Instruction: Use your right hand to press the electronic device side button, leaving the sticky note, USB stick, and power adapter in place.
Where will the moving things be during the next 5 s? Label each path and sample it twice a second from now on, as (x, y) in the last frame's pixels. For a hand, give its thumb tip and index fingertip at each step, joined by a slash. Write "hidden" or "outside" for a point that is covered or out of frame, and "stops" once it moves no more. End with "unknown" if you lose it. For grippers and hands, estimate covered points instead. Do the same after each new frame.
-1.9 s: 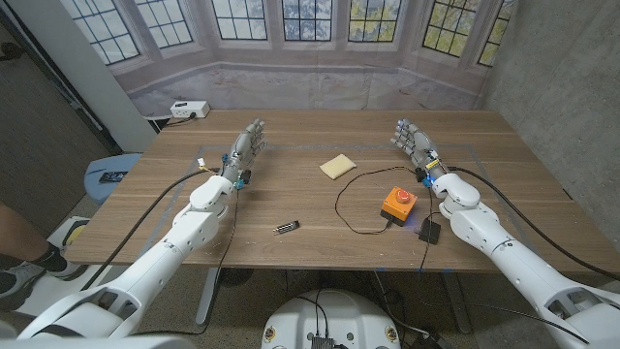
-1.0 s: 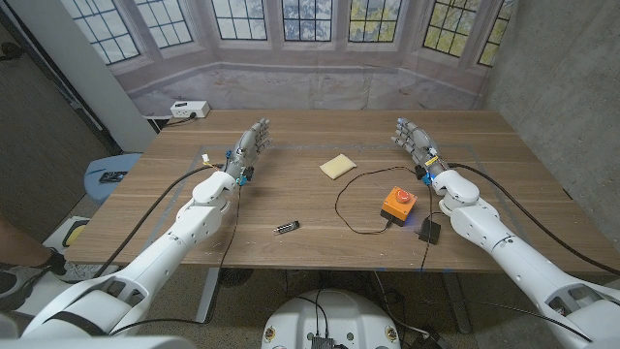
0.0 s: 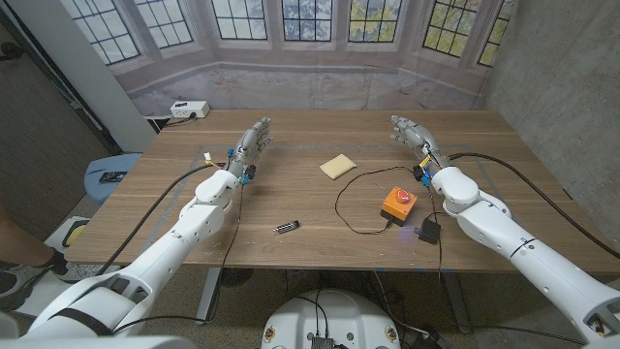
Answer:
right robot hand: (394, 119)/(392, 116) (392, 122)/(392, 118) (390, 126)/(392, 119) (389, 130)/(393, 122) (389, 134)/(393, 125) (389, 139)/(393, 130) (389, 145)/(392, 135) (388, 150)/(393, 140) (387, 154)/(395, 145) (385, 159)/(397, 151) (386, 165)/(401, 157)

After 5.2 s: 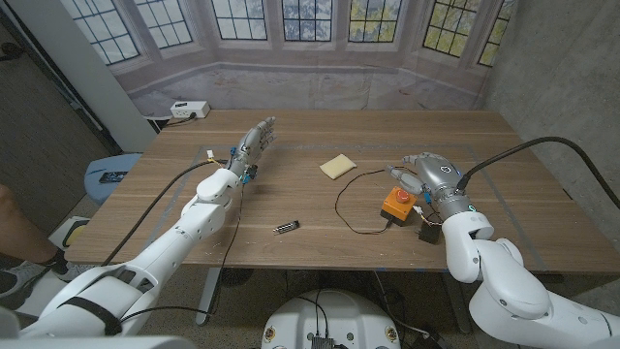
right robot hand: (387, 167)/(403, 160) (388, 175)/(405, 168) (389, 183)/(405, 176) (385, 191)/(401, 184) (381, 197)/(397, 190) (381, 200)/(397, 193) (382, 202)/(397, 195) stops

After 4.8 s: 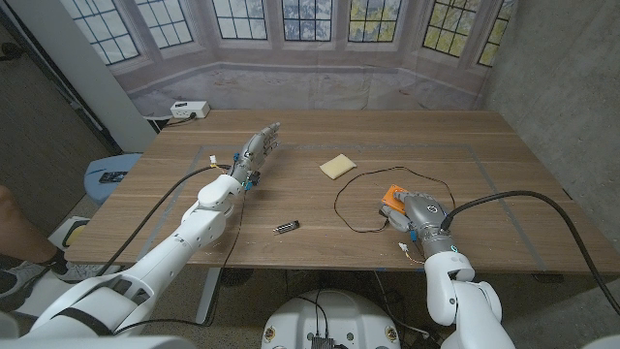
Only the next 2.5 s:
right robot hand: (380, 206)/(394, 195) (378, 205)/(393, 194) (375, 203)/(390, 192) (375, 197)/(389, 188) (376, 190)/(389, 183) (376, 186)/(388, 180)

